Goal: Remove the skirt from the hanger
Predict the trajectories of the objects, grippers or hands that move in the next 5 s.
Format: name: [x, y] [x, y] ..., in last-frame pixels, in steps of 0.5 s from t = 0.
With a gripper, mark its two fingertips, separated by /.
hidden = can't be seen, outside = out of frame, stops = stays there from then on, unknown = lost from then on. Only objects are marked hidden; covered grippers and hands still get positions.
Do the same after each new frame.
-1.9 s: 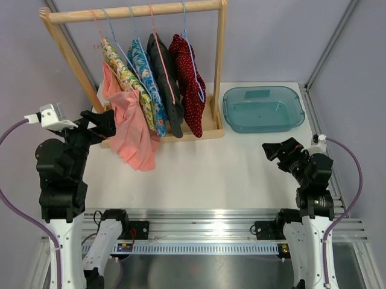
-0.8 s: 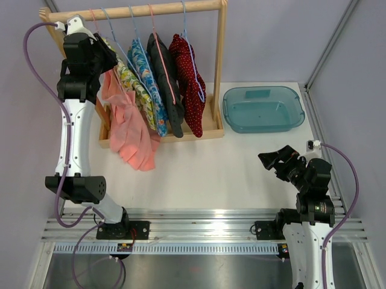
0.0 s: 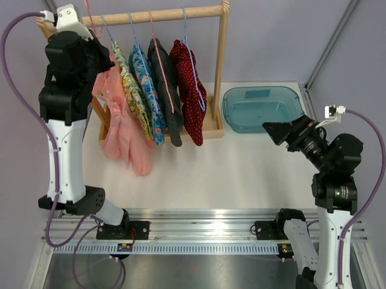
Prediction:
pink skirt: [125, 120] [125, 139] [127, 131] [125, 143] [121, 137] [118, 141] [119, 158] [112, 173] [130, 156] [154, 168] [177, 164]
pink wire hanger: [100, 60] [95, 69] [95, 73] [94, 85] [94, 84] [94, 87] [98, 100] [93, 101] [99, 115] [113, 174] [109, 178]
blue wire hanger: [193, 62] [189, 63] [185, 63] [180, 63] [180, 62] [185, 63] [188, 63] [189, 63] [190, 63] stops
robot's left gripper: [105, 50]/[105, 50] [100, 56]/[100, 56] [100, 62]/[100, 62] [98, 74]/[98, 74] [101, 72]/[101, 72] [103, 75]/[104, 75] [101, 85]/[101, 85] [94, 81]/[94, 81] [104, 95]/[105, 95] [124, 161]/[124, 161] [114, 167]/[114, 167]
robot's right gripper: [265, 123]/[277, 127] [291, 52]/[302, 50] [235, 62]/[260, 65] [148, 144]/[173, 127] [108, 152]/[133, 136] [113, 151]/[113, 151] [105, 185]/[105, 185] [111, 204]/[111, 204] [122, 198]/[122, 198] [147, 134]/[147, 134] [206, 147]/[206, 147]

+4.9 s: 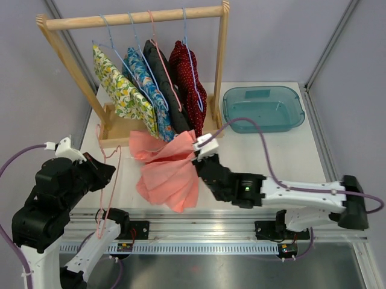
pink skirt: [167, 169] [252, 128] [280, 91] [254, 90] [252, 101] stops
pink wire hanger: [109, 179] [114, 167] [116, 156] [110, 137] [92, 95] [91, 67] [81, 65] [84, 66] [80, 67] [76, 66] [73, 66]
robot's left gripper: [114, 167]/[114, 167] [120, 159]/[120, 159] [125, 146]/[125, 146] [115, 133]/[115, 133] [94, 86]/[94, 86] [97, 56]/[97, 56] [85, 56]/[85, 56] [74, 66]/[89, 56] [114, 56]/[125, 51] [128, 66]/[136, 62] [123, 62]/[132, 57]
robot's right gripper: [196, 151]/[196, 151] [271, 97]/[271, 97] outside [263, 60]/[286, 60] [249, 98]/[270, 102] [244, 103]/[263, 108] [245, 104]/[265, 109] [248, 104]/[268, 110] [250, 107]/[270, 113] [254, 109]/[275, 115] [253, 113]/[274, 118]

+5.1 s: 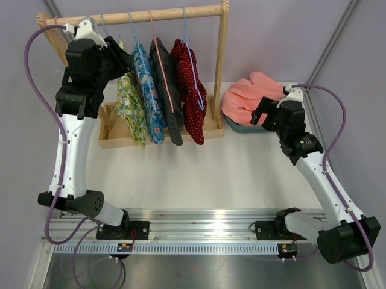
lemon print skirt: [130, 98] [125, 90] [127, 90] [125, 89] [122, 94] [120, 98] [120, 100] [121, 99] [121, 106] [156, 130] [212, 159]
pink wire hanger: [72, 66] [71, 66] [74, 66] hidden [80, 67] [80, 67] [77, 67] [81, 64] [84, 63] stops
blue wire hanger: [117, 65] [118, 63] [117, 62] [110, 53] [105, 57] [98, 61] [100, 60] [101, 60] [101, 60] [101, 63] [101, 65]
robot's left gripper: [121, 61]/[131, 57] [118, 69]/[128, 65] [125, 68]/[125, 67] [115, 54]/[115, 54] [112, 56]/[113, 56] [107, 61]/[108, 60] [110, 62]/[110, 62] [111, 63]/[111, 63] [110, 65]/[110, 65] [99, 53]/[100, 53] [104, 66]/[104, 66]
robot's right gripper: [253, 113]/[274, 118] [253, 114]/[274, 119] [252, 114]/[273, 119] [197, 107]/[217, 99] [141, 137]/[160, 121] [129, 149]/[148, 133] [120, 166]/[138, 148] [124, 154]/[137, 143] [135, 155]/[135, 155] [177, 192]/[177, 192] [221, 128]/[221, 128]

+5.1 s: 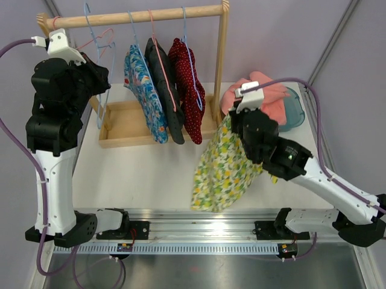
lemon print skirt: [228, 167] [248, 128] [246, 104] [245, 98] stops
blue floral skirt: [147, 92] [147, 92] [147, 92] [147, 92] [147, 92] [147, 91] [147, 90] [142, 92] [135, 96] [133, 100] [132, 102]
pink wire hanger: [86, 62] [85, 62] [84, 62] [82, 62] [80, 62] [77, 63] [75, 64] [74, 64] [74, 64] hidden hidden
blue wire hanger: [101, 66] [103, 65] [104, 56] [106, 61] [109, 63] [105, 65] [104, 65] [107, 65] stops
blue wire hanger: [145, 63] [145, 63] [145, 63] [145, 63] [145, 63] [145, 62] [144, 60] [138, 54] [131, 54] [126, 56] [122, 58]
pink wire hanger: [162, 63] [163, 63] [162, 63] [162, 63] [162, 63] [162, 63] [161, 63] [156, 64] [154, 63] [155, 63] [158, 63]
blue wire hanger: [191, 61] [192, 61] [192, 61] [192, 60] [192, 60] [191, 60] [191, 60] [184, 61] [178, 61] [180, 60] [183, 61]
robot's left gripper: [106, 69]/[106, 69] [110, 78]/[110, 78] [109, 61]/[109, 61] [104, 64]/[106, 63] [97, 59]/[105, 55] [134, 59]/[141, 57] [148, 61]/[148, 61] [140, 52]/[140, 52] [132, 50]/[132, 50] [128, 53]/[128, 53] [124, 55]/[124, 55]
robot's right gripper: [236, 106]/[236, 106] [289, 12]/[289, 12] [246, 97]/[267, 98] [245, 110]/[265, 115] [251, 107]/[272, 113] [255, 110]/[276, 117] [255, 114]/[277, 119] [213, 112]/[234, 107] [138, 129]/[161, 115] [126, 129]/[149, 114] [133, 123]/[133, 123]

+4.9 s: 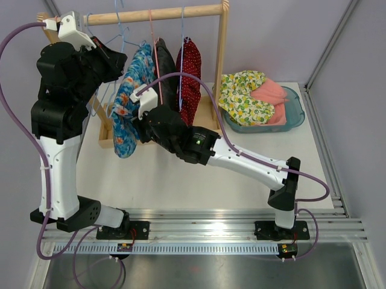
blue floral skirt: [131, 101] [136, 110] [189, 170] [250, 145] [262, 70] [244, 96] stops
dark grey skirt: [165, 90] [164, 89] [162, 90] [162, 88] [164, 88] [162, 87] [164, 83] [163, 85] [165, 84] [161, 85] [154, 97]
blue wire hanger: [123, 58] [118, 60] [117, 60] [118, 63] [118, 65] [123, 61] [124, 57] [134, 56] [131, 59] stops
pink wire hanger: [157, 63] [161, 62] [163, 62] [164, 61] [165, 61] [164, 59] [165, 57] [164, 57] [164, 57] [159, 54] [150, 49]
blue wire hanger: [182, 61] [187, 60] [189, 61] [192, 60] [195, 59] [194, 57] [194, 55] [193, 56] [193, 55] [190, 56] [180, 57]
robot's left gripper: [125, 55]/[125, 55] [117, 56]/[117, 56] [114, 50]/[114, 50] [119, 58]/[119, 58] [118, 63]/[118, 63] [124, 54]/[125, 54] [124, 48]/[124, 48] [136, 53]/[153, 51] [156, 58]/[170, 56] [161, 57]/[162, 57] [151, 50]/[151, 50]
robot's right gripper: [134, 123]/[134, 123] [162, 157]/[162, 157] [209, 165]/[209, 165] [259, 87]/[259, 87] [288, 29]/[288, 29] [245, 111]/[265, 115] [243, 122]/[262, 127] [248, 115]/[268, 121] [252, 119]/[273, 125] [249, 121]/[270, 125] [186, 108]/[208, 96]

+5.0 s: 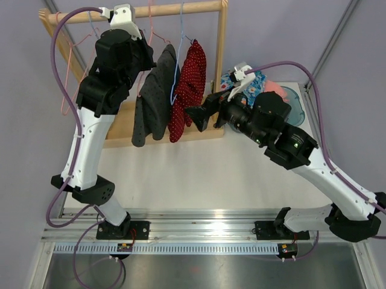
dark grey skirt: [154, 98] [148, 101] [145, 103] [162, 114] [202, 150] [252, 135] [281, 103] [273, 108] [270, 111] stops
red polka dot skirt: [188, 91] [186, 83] [189, 87] [188, 84] [190, 82] [188, 83] stops
pink wire hanger: [150, 49] [139, 52] [135, 57] [134, 61] [129, 55] [130, 57] [133, 59] [142, 53] [148, 51] [151, 54] [153, 51]
blue wire hanger: [180, 57] [180, 53] [190, 57] [193, 54] [201, 50] [198, 51] [194, 54] [191, 55] [188, 55] [184, 54] [182, 54]
robot's left gripper: [151, 50]/[151, 50] [140, 52]/[140, 52] [135, 58]/[136, 58] [129, 58]/[129, 58] [128, 55]/[128, 55] [128, 58]/[128, 57] [130, 61]/[130, 61] [138, 56]/[139, 56] [144, 46]/[144, 46] [136, 55]/[154, 53] [160, 49]/[178, 48]
robot's right gripper: [186, 108]/[208, 96] [139, 132]/[160, 115] [147, 124]/[147, 124] [170, 162]/[170, 162] [227, 153]/[227, 153] [260, 93]/[260, 93] [303, 31]/[303, 31] [258, 88]/[276, 93] [258, 104]/[275, 112] [257, 103]/[276, 111] [261, 107]/[280, 115]

